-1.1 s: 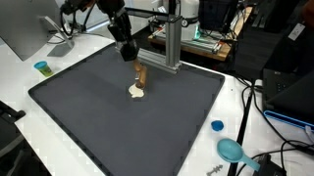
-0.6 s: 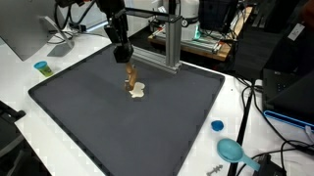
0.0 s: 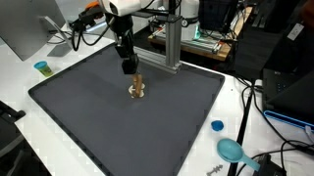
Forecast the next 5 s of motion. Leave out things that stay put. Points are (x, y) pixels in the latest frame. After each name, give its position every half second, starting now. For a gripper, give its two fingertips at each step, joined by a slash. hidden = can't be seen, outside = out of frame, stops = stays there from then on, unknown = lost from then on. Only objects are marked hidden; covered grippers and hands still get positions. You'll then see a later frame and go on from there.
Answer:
wooden roller with black grip block: (133, 77) (130, 78) (118, 76) (116, 66) (123, 40) (136, 25) (151, 28) (154, 26) (149, 26) (145, 26) (151, 25)
gripper: (130, 63)/(132, 57) (126, 64)/(129, 58) (114, 67)/(120, 60) (106, 49)/(115, 45) (110, 1)/outside outside (139, 10)/(151, 6) (144, 1)/outside (138, 9)/(148, 8) (136, 6)/(145, 6) (146, 4)/(155, 5)

